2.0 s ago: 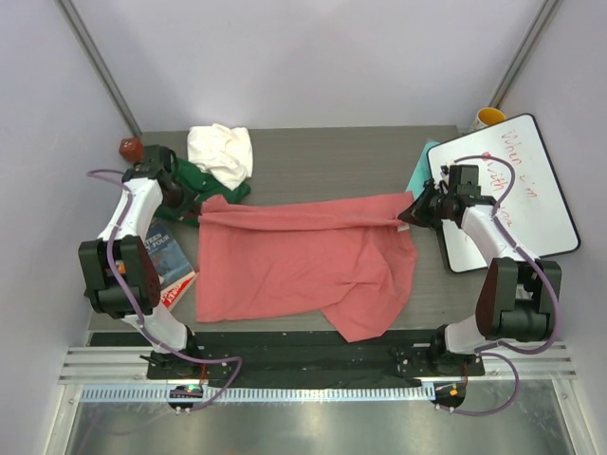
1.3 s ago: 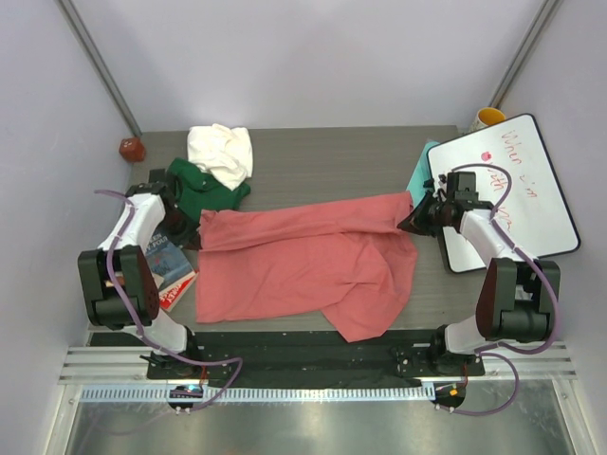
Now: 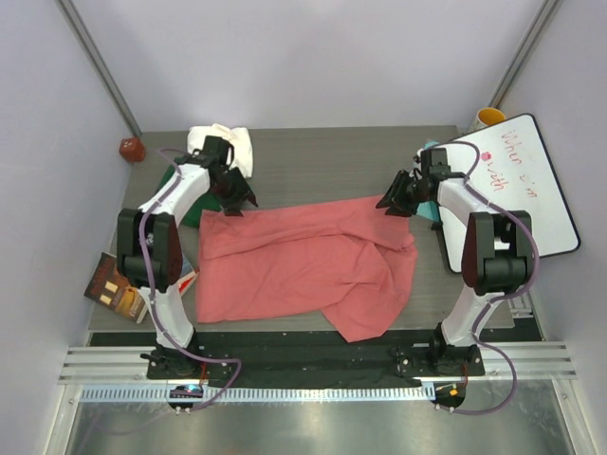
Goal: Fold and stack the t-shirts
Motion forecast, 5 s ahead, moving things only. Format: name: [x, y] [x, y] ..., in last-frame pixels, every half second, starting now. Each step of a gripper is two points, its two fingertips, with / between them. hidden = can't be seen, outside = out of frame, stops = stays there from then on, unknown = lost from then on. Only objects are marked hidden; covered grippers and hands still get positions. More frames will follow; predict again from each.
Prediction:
robot's left gripper: [243, 214]/[255, 205] [256, 220]/[267, 213] [261, 222]/[271, 216] [261, 223]/[271, 217] [262, 224]/[271, 218] [265, 227]/[273, 222] [265, 227]/[273, 222] [266, 226]/[274, 221] [267, 224]/[275, 219] [267, 217]/[277, 211] [262, 235]/[268, 232]
robot's right gripper: [377, 207]/[385, 212] [361, 210]/[372, 217] [355, 208]/[366, 214] [358, 212]/[369, 217] [363, 217]/[366, 218] [363, 217]/[363, 217] [362, 211]/[362, 211] [362, 226]/[362, 226] [370, 268]/[371, 269] [365, 245]/[377, 249] [360, 221]/[371, 224]

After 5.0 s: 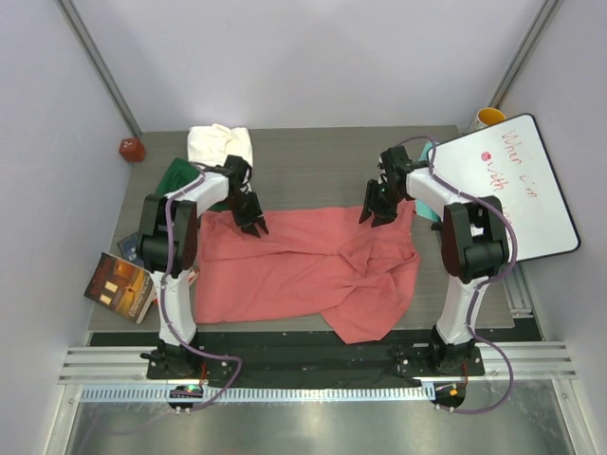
coral red t-shirt: [307, 265] [307, 265] [310, 265] [311, 265] [312, 265] [314, 261] [314, 256] [315, 252] [316, 250] stops
robot's left gripper: [261, 235]/[267, 232] [235, 241]/[235, 241] [218, 245]/[220, 244] [212, 227]/[218, 223] [238, 225]/[238, 225] [242, 216]/[242, 216] [236, 205]/[236, 205] [230, 196]/[230, 196] [231, 183]/[233, 180] [252, 191]/[257, 186] [258, 243]/[258, 243]
robot's right gripper: [362, 222]/[372, 225] [376, 226]/[381, 227] [381, 226]/[387, 228] [388, 216]/[399, 220] [401, 218]/[408, 221] [403, 217]/[403, 217] [401, 208]/[401, 208] [402, 205]/[402, 205] [394, 189]/[399, 193] [393, 195]/[401, 200] [387, 255]/[387, 255]

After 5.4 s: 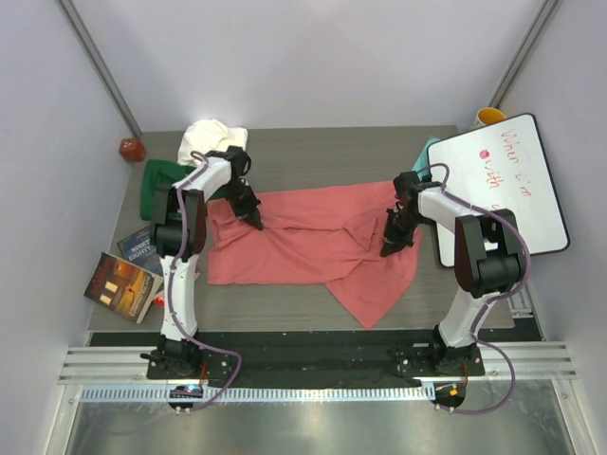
robot's left gripper: [261, 228]/[261, 228] [261, 215]/[261, 215] [255, 237]/[260, 235] [251, 236]/[262, 231] [249, 207]/[257, 202] [237, 220]/[237, 220] [228, 216]/[228, 216] [227, 216]/[235, 212] [226, 190]/[239, 180] [232, 214]/[246, 203] [243, 212]/[256, 202]
robot's right gripper: [383, 255]/[383, 255] [378, 241]/[378, 241] [382, 254]/[382, 254] [382, 243]/[384, 244] [377, 210]/[378, 210] [379, 208]/[380, 208] [390, 215]/[390, 215] [389, 215]/[392, 217] [398, 188]/[407, 192] [393, 266]/[406, 272] [390, 307]/[404, 314]

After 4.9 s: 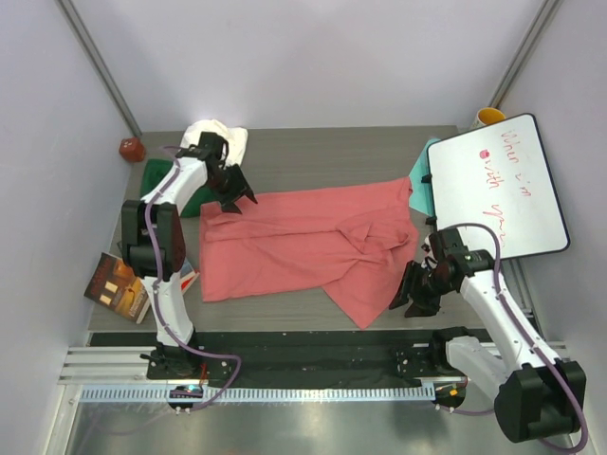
robot's left gripper: [242, 211]/[255, 202] [243, 211]/[256, 202] [241, 213]/[254, 205] [241, 212]/[253, 204] [241, 212]/[253, 204] [241, 215]/[253, 207] [242, 215]/[253, 207] [237, 222]/[251, 214] [215, 246]/[236, 236] [197, 284]/[218, 272] [195, 294]/[216, 281]
robot's right gripper: [391, 307]/[404, 314] [382, 306]/[397, 314] [373, 305]/[387, 312] [370, 308]/[382, 313] [371, 311]/[378, 314] [375, 308]/[375, 308] [373, 288]/[373, 288] [380, 278]/[380, 278] [384, 277]/[384, 277] [388, 276]/[388, 276] [390, 277]/[390, 277]

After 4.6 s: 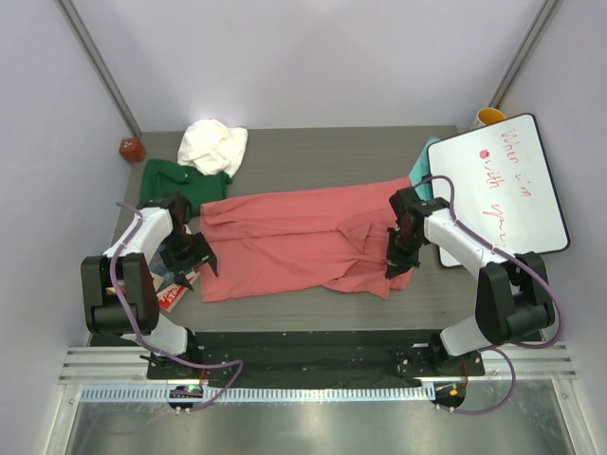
coral red t-shirt: [309, 242] [309, 242] [310, 242] [310, 242] [311, 242] [311, 243] [311, 236] [311, 229] [311, 225] stops
robot's left gripper: [194, 288]/[216, 275] [196, 296]/[217, 283] [202, 299]/[220, 288] [204, 301]/[219, 292] [210, 298]/[212, 297] [209, 292]/[209, 292] [208, 281]/[208, 281] [205, 264]/[205, 264] [203, 247]/[203, 247] [204, 233]/[204, 233] [205, 229]/[209, 227]
robot's right gripper: [389, 276]/[389, 276] [391, 277]/[391, 277] [394, 276]/[394, 276] [395, 275]/[395, 275] [399, 274]/[399, 274] [406, 276]/[406, 276] [411, 268]/[411, 268] [415, 236]/[415, 236] [410, 203]/[410, 203] [407, 195]/[407, 195] [403, 197]/[403, 197]

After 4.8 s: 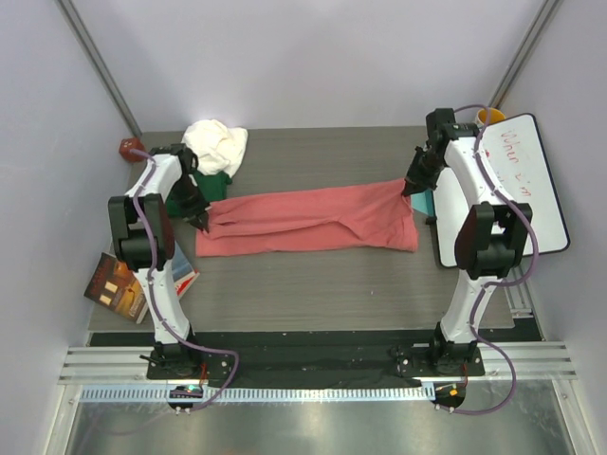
robot's left gripper: [206, 232]/[207, 232] [202, 225]/[209, 222] [201, 225]/[208, 222] [210, 231]/[218, 228] [231, 224]/[240, 220] [231, 224]/[240, 220] [231, 224]/[240, 221] [231, 226]/[240, 223] [231, 230]/[240, 226] stops
robot's right gripper: [405, 194]/[405, 194] [400, 194]/[400, 194] [394, 187]/[399, 192] [381, 213]/[394, 220] [368, 222]/[382, 228] [367, 226]/[380, 231] [373, 219]/[373, 219] [368, 200]/[369, 201] [363, 190]/[368, 193] [362, 188]/[368, 191] [366, 206]/[373, 208]

